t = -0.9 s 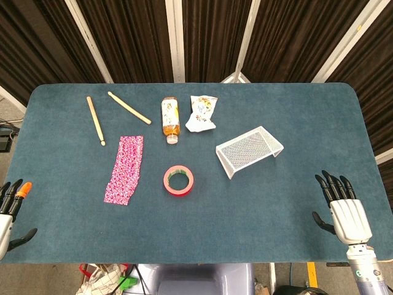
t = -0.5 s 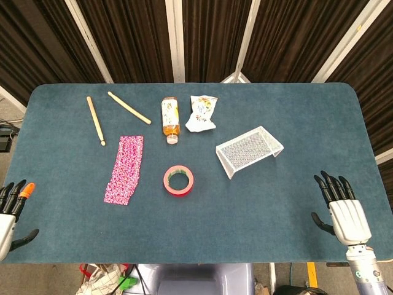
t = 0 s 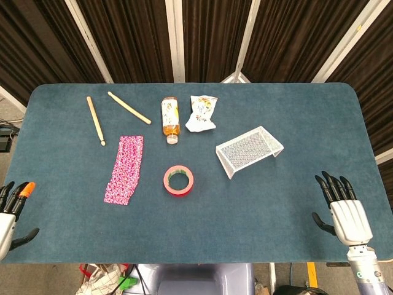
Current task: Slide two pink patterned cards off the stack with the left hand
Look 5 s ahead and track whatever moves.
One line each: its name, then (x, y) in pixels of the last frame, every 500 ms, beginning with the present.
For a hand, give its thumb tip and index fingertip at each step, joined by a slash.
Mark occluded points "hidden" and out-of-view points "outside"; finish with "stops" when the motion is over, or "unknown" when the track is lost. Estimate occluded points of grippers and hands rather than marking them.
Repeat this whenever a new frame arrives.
pink patterned card: (117, 196) (117, 196) (117, 196) (117, 196) (117, 196) (117, 197) (113, 202) (109, 209) (107, 215) stops
left robot hand: (39, 229)/(33, 183) (53, 221)/(54, 180) (79, 207)/(94, 186) (94, 212)/(107, 194) (104, 213)/(116, 195) (106, 214)/(117, 197) (102, 220)/(113, 202) (99, 228)/(109, 210) (96, 233)/(107, 215) (96, 228)/(108, 207) (103, 214)/(114, 195)
right robot hand: (313, 213)/(316, 176) (314, 213)/(318, 176) (314, 214)/(317, 176) (316, 213)/(320, 175) (319, 212)/(323, 174) stops

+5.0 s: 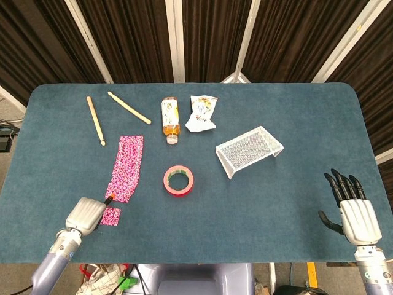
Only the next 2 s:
pink patterned card: (119, 193) (119, 193) (107, 192) (95, 191) (88, 192)
left robot hand: (103, 214)/(114, 195) (109, 211)/(120, 193) (98, 211)/(108, 192) (83, 210)/(92, 190) (71, 209)/(79, 188)

